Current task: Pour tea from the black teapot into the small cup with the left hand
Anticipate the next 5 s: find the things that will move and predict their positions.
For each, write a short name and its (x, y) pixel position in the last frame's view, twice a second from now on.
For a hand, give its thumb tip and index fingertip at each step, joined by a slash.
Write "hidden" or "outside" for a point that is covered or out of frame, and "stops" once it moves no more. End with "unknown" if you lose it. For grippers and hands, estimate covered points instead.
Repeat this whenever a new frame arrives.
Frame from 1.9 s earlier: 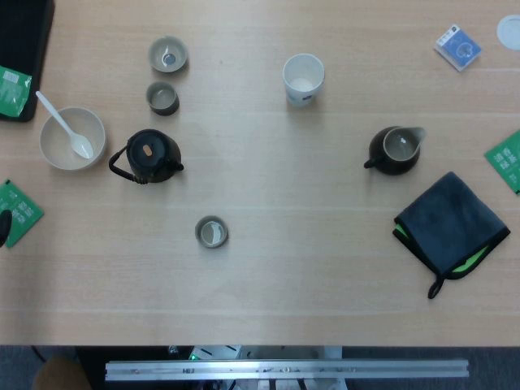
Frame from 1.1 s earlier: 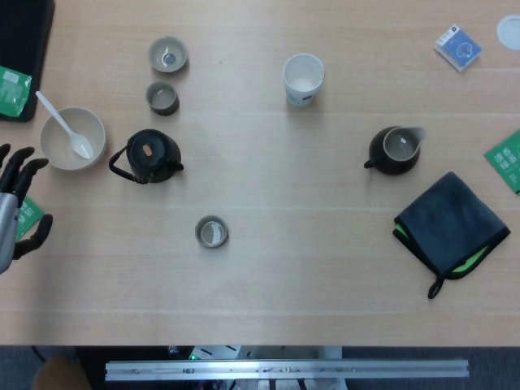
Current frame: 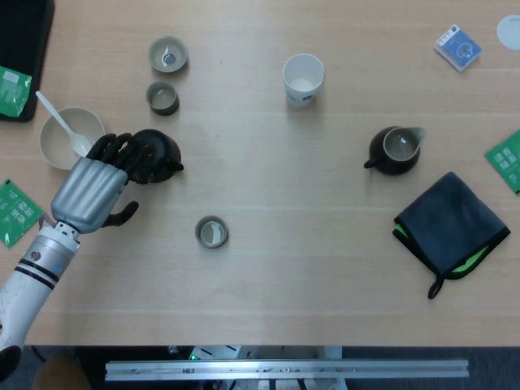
black teapot: (153, 156) (153, 156) (154, 155) (154, 154) (158, 158) (164, 160) (163, 162) (162, 162) (162, 162) stops
left robot hand: (136, 204)/(152, 154) (131, 188)/(141, 132) (130, 154)/(144, 105) (148, 148)/(166, 106) (162, 143)/(180, 112) (176, 144)/(190, 119) (173, 147)/(182, 125) (172, 146)/(188, 107) (187, 159)/(181, 127) (187, 154)/(178, 132) (180, 149)/(173, 141)

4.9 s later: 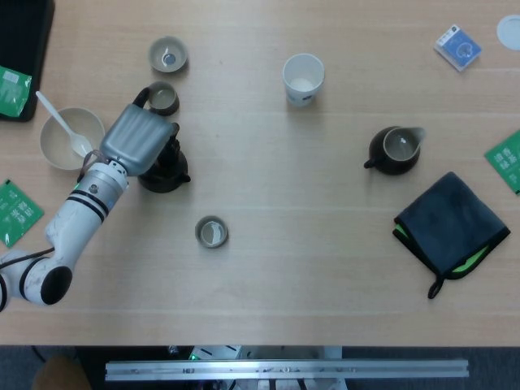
black teapot: (162, 163) (157, 175) (154, 182) (154, 182) (159, 175) (154, 171) (149, 170) (142, 162) (133, 153) (135, 152) (146, 166)
left robot hand: (179, 145)/(173, 138) (183, 165)/(171, 152) (185, 177)/(169, 160) (185, 178)/(167, 162) (176, 166)/(166, 161) (169, 157)/(161, 156) (181, 158)/(155, 153) (177, 144)/(143, 143) (156, 129)/(132, 134) (149, 130)/(131, 135) (163, 153)/(147, 157)

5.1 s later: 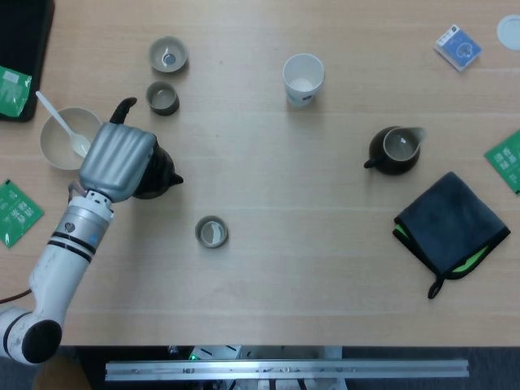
black teapot: (148, 170) (153, 190) (158, 203) (167, 206) (169, 202) (170, 199) (171, 198) (171, 200) (174, 205) (175, 192) (174, 178)
left robot hand: (166, 158)/(150, 162) (180, 190)/(162, 187) (188, 203)/(173, 199) (200, 209)/(184, 207) (206, 212)/(189, 212) (208, 215)/(192, 215) (209, 217)/(194, 217) (208, 216)/(193, 216) (207, 212)/(191, 208) (197, 187)/(184, 186) (185, 165)/(175, 165)

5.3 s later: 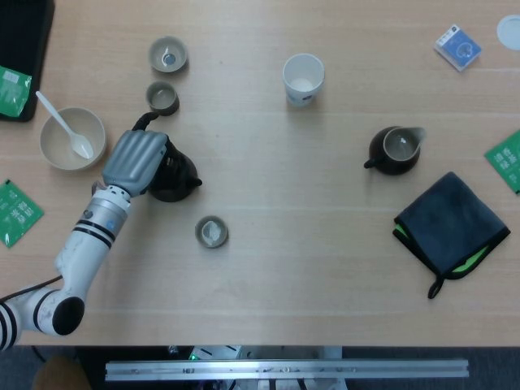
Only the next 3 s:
left robot hand: (177, 159)/(168, 156) (175, 161)/(166, 158) (171, 174)/(172, 159) (161, 180)/(181, 143) (133, 168)/(155, 120) (75, 168)/(77, 125) (32, 191)/(29, 148)

